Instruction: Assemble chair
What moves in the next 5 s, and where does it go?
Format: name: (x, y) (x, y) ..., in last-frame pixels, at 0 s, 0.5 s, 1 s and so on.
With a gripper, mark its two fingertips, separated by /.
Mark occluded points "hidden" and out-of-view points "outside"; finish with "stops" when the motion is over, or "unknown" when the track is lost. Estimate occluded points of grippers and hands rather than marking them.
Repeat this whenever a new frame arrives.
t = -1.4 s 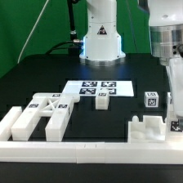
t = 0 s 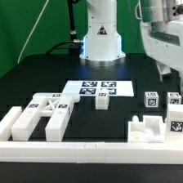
gripper: (163, 82)/(181, 91) (156, 83)/outside (128, 90)/(162, 89) (124, 93)/(157, 89) (94, 86)/(124, 84) (91, 88)/(119, 86) (89, 90)/(117, 89) (86, 96)/(112, 96) (89, 99)/(114, 100) (93, 100)/(112, 101) (97, 100)/(108, 101)

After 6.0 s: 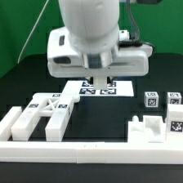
white chair leg: (100, 82) (115, 75) (122, 76) (132, 85) (135, 98) (137, 111) (137, 116) (137, 118) (137, 120) stops
gripper: (94, 82)/(107, 82) (109, 68)/(124, 66) (111, 72)/(126, 71) (120, 74)/(137, 73) (125, 90)/(142, 90) (129, 103)/(145, 103) (127, 111)/(143, 111) (127, 113)/(145, 113) (118, 112)/(154, 113) (116, 104)/(153, 103) (119, 107)/(156, 105)

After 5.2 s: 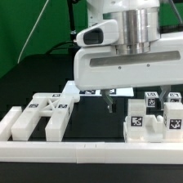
white chair leg: (137, 120) (137, 120) (138, 120) (140, 121) (142, 122) (141, 122) (140, 121) (140, 121) (141, 122) stops
white chair seat: (154, 131) (154, 131) (156, 131) (158, 132) stops
white chair leg: (174, 122) (174, 122) (177, 122) (179, 123) stops
gripper: (117, 111)/(155, 109) (124, 112)/(149, 112) (132, 111)/(146, 114) (135, 110)/(142, 116) (127, 109)/(151, 118) (121, 111)/(157, 114) (124, 114)/(156, 112) (132, 112)/(148, 114) (136, 111)/(142, 117) (132, 109)/(155, 117) (127, 112)/(162, 116)

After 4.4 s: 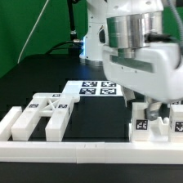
gripper: (134, 110)/(147, 117) (128, 111)/(162, 116) (126, 116)/(158, 118) (135, 115)/(149, 119) (140, 114)/(143, 120) (132, 113)/(151, 122) (123, 116)/(157, 120) (131, 117)/(156, 120) (138, 115)/(146, 120) (145, 115)/(146, 121) (131, 114)/(156, 122)

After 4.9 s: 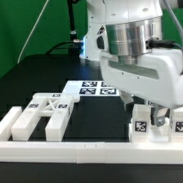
white chair leg: (142, 124) (142, 124) (141, 124) (140, 124) (141, 124) (138, 124) stops
gripper: (133, 113)/(155, 123) (127, 116)/(159, 121) (131, 117)/(156, 121) (134, 116)/(144, 121) (142, 115)/(141, 122) (140, 112)/(135, 124) (142, 90)/(141, 102) (142, 90)/(141, 102) (139, 91)/(157, 100) (133, 93)/(160, 99) (113, 100)/(148, 100)

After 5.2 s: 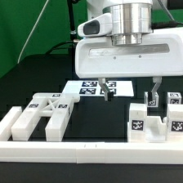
white chair leg: (138, 124) (138, 124) (138, 124) (139, 124) (134, 119) (120, 108) (106, 97) (98, 93) (98, 100) (96, 110) (93, 116)
white chair seat: (156, 132) (156, 132) (156, 132) (157, 132) (151, 127) (138, 115) (124, 104) (116, 94) (115, 87) (113, 89) (110, 94)
white chair leg: (176, 124) (176, 124) (176, 124) (178, 124) (173, 120) (159, 109) (144, 98) (135, 95) (133, 101) (130, 110) (127, 117)
gripper: (113, 101)/(147, 101) (109, 118)/(142, 120) (118, 135)/(151, 138) (126, 137)/(142, 138) (128, 137)/(131, 137) (128, 137)/(131, 137) (93, 110)/(95, 110) (96, 95)/(98, 95) (92, 84)/(94, 84) (91, 89)/(92, 88) (88, 100)/(89, 100)

